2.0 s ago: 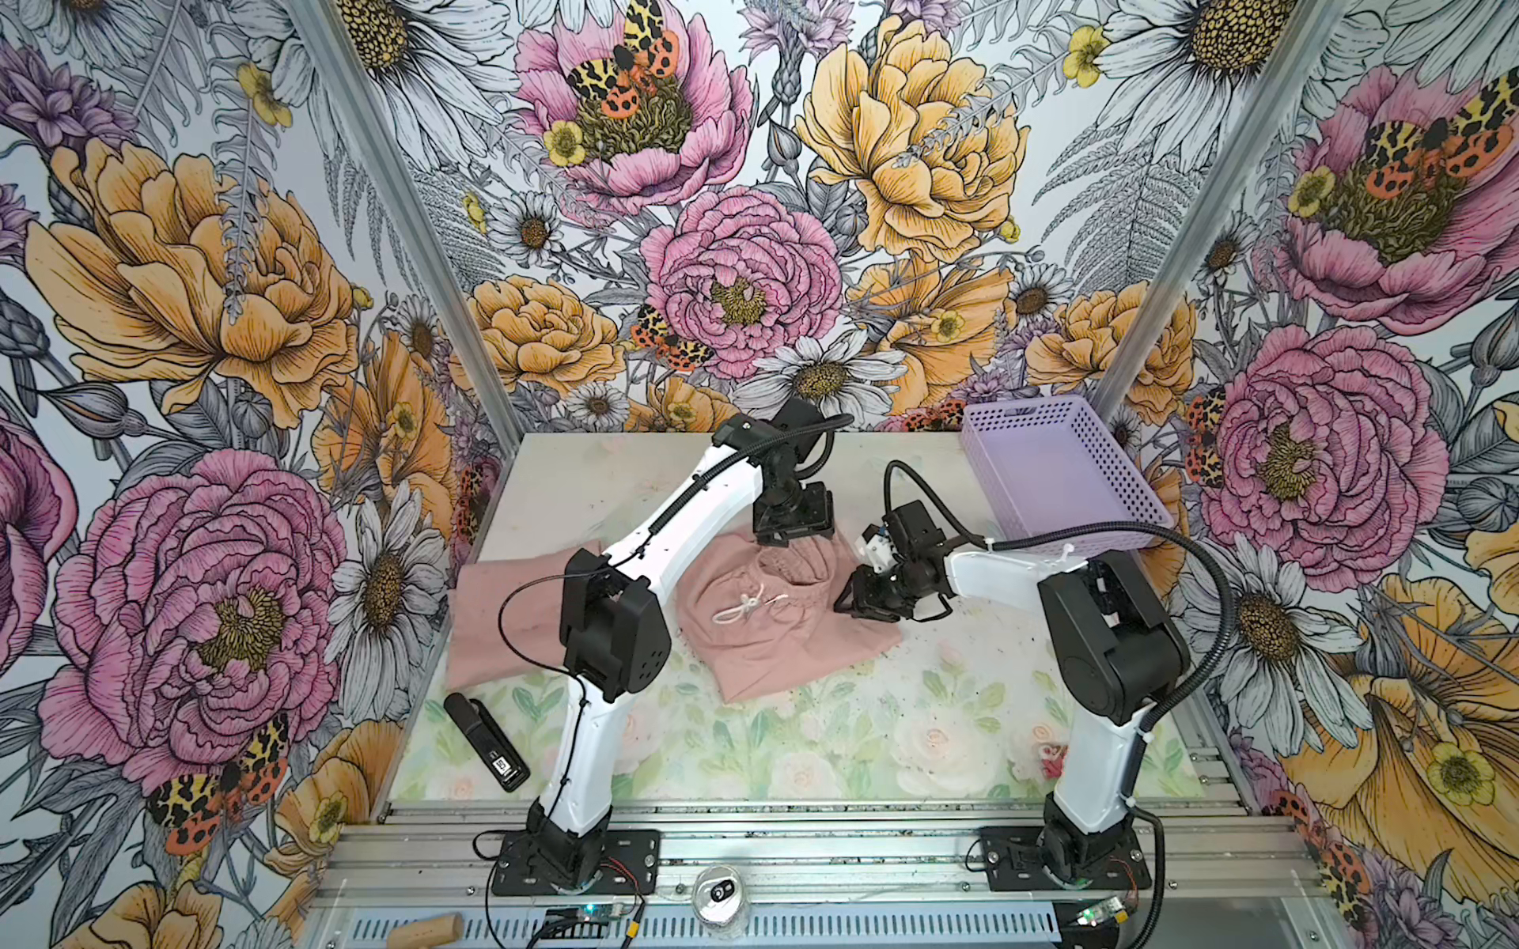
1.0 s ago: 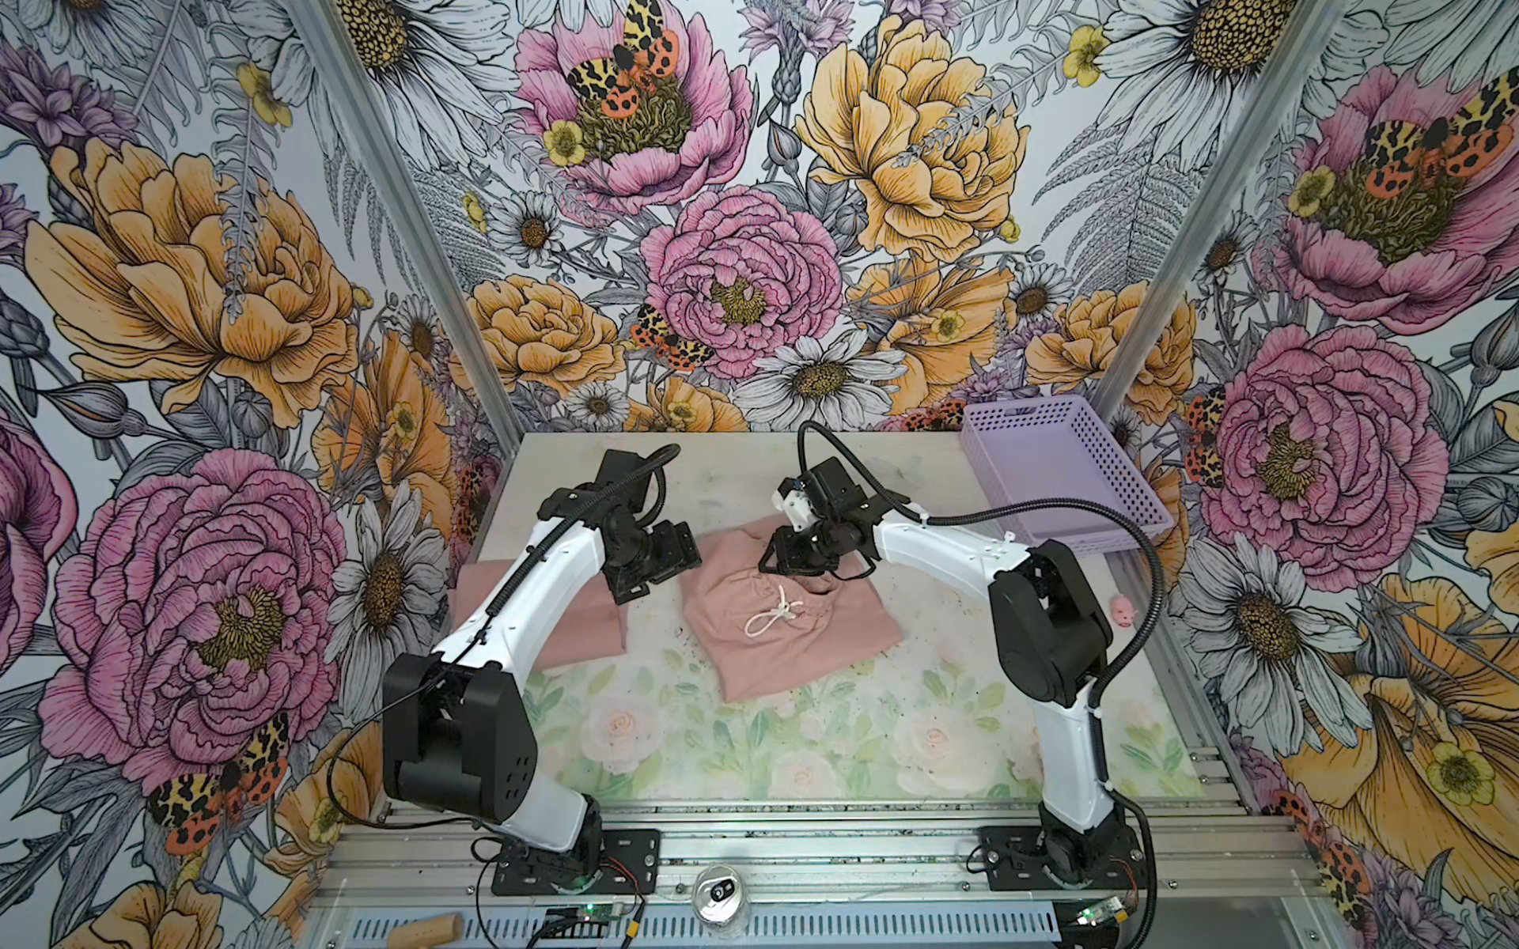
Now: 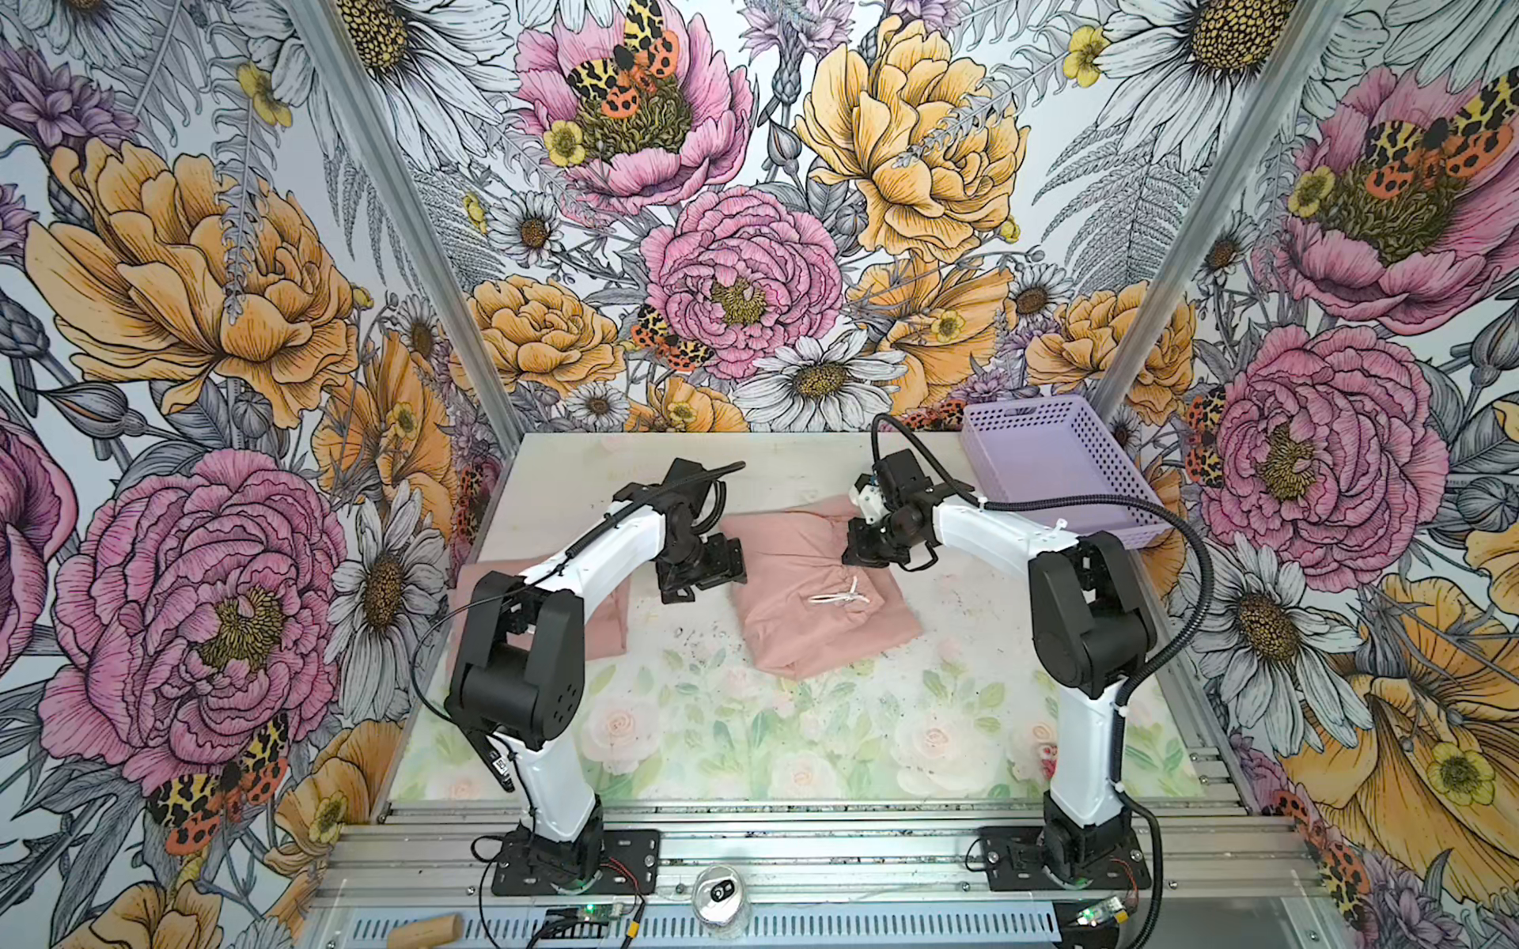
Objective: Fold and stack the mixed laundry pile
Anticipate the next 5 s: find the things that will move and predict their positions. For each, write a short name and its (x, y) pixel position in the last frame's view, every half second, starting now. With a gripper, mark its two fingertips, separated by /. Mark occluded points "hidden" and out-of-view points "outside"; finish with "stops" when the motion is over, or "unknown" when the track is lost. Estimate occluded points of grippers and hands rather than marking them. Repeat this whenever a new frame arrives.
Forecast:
pink drawstring shorts: (816, 588) (833, 587) (838, 588) (839, 588) (841, 587) (842, 586) (838, 586) (836, 585) (873, 578) (882, 569) (875, 563)
left gripper: (703, 591)/(731, 581) (742, 608)/(770, 602) (756, 624)/(784, 621) (754, 631)/(783, 628) (751, 633)/(779, 630) (746, 636)/(775, 631) (733, 635)/(762, 628) (714, 631)/(743, 622) (718, 630)/(746, 621) (740, 619)/(769, 613) (758, 584)/(783, 583)
right gripper: (843, 558)/(850, 565) (861, 552)/(868, 559) (873, 571)/(880, 578) (870, 570)/(877, 577) (862, 558)/(869, 564) (853, 548)/(860, 553) (848, 545)/(855, 550) (857, 529)/(864, 536) (906, 529)/(913, 535) (915, 542)/(923, 547) (910, 553)/(917, 559)

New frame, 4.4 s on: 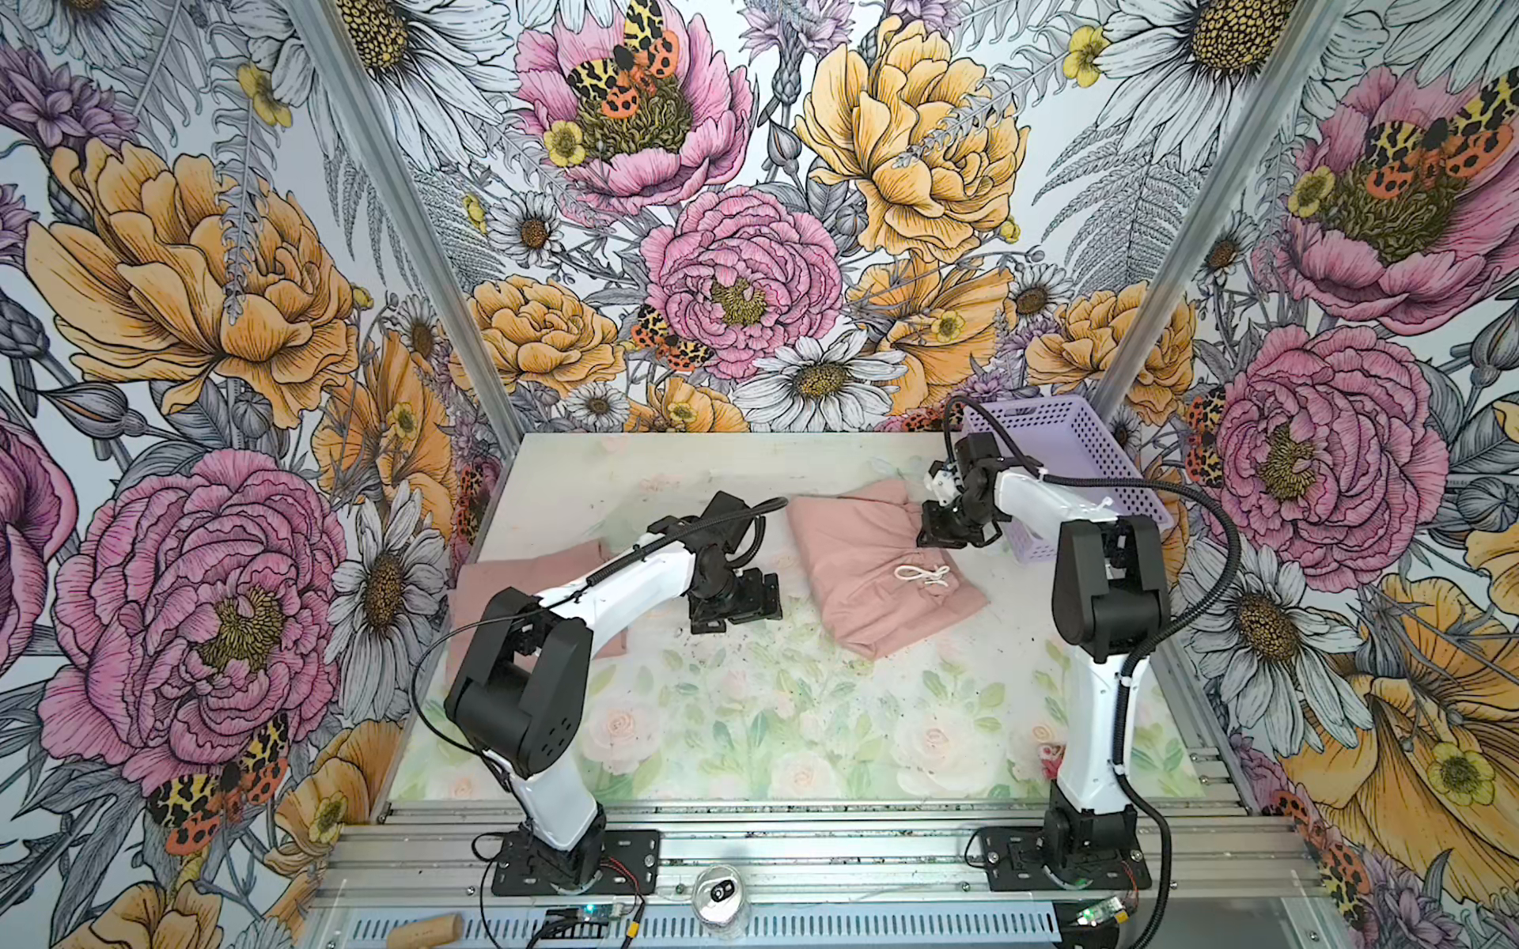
pink drawstring shorts: (883, 569) (876, 564) (868, 558) (852, 548) (828, 548) stops
left gripper: (738, 624)/(767, 617) (755, 588)/(781, 587) (773, 553)/(796, 557) (766, 545)/(790, 551) (745, 583)/(772, 586) (754, 560)/(784, 558) (748, 560)/(777, 558) (738, 559)/(767, 555) (725, 554)/(755, 542) (749, 551)/(773, 540) (754, 557)/(768, 549)
right gripper: (916, 541)/(923, 546) (911, 552)/(918, 558) (905, 563)/(912, 569) (888, 550)/(895, 558) (867, 523)/(874, 531) (887, 531)/(895, 541) (885, 542)/(893, 551) (882, 549)/(891, 558) (873, 543)/(881, 552) (862, 543)/(871, 552) (864, 553)/(871, 561)

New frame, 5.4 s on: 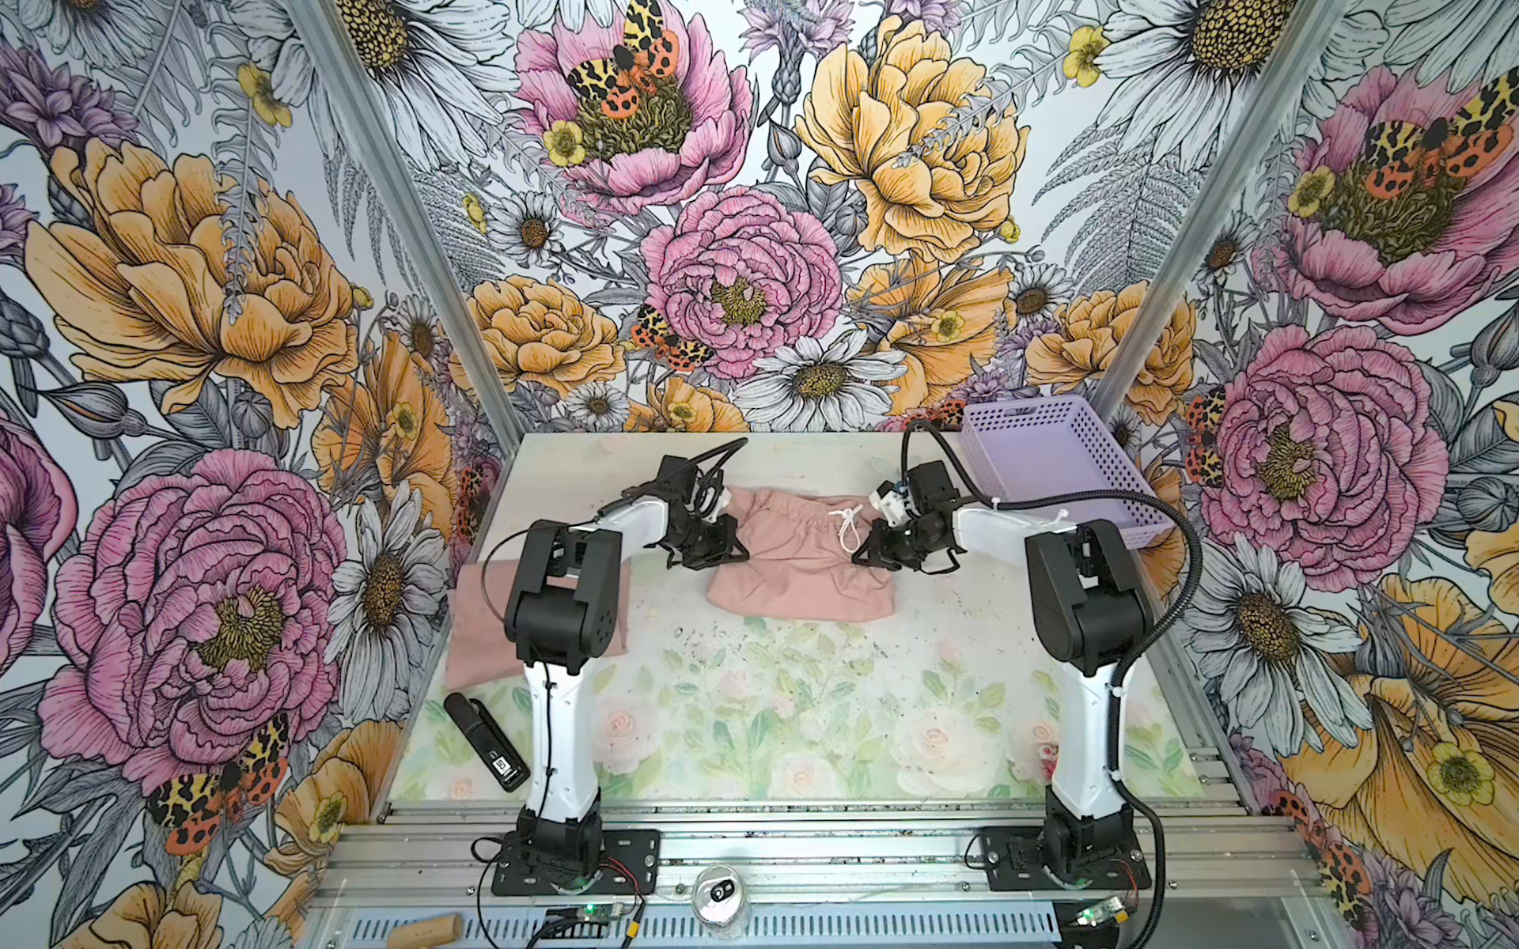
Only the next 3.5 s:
pink drawstring shorts: (800, 555) (688, 539) (541, 605) stops
left gripper: (738, 562)/(748, 555) (610, 536)/(622, 527) (472, 600)/(482, 591) (472, 606)/(482, 597) (470, 594)/(489, 577) (553, 572)/(584, 558) (591, 586)/(624, 577) (596, 605)/(629, 595)
right gripper: (852, 558)/(859, 565) (750, 541)/(757, 548) (603, 591)/(610, 598) (595, 587)/(602, 596) (650, 577)/(657, 588) (767, 536)/(776, 552) (909, 531)/(914, 555) (973, 579)/(976, 603)

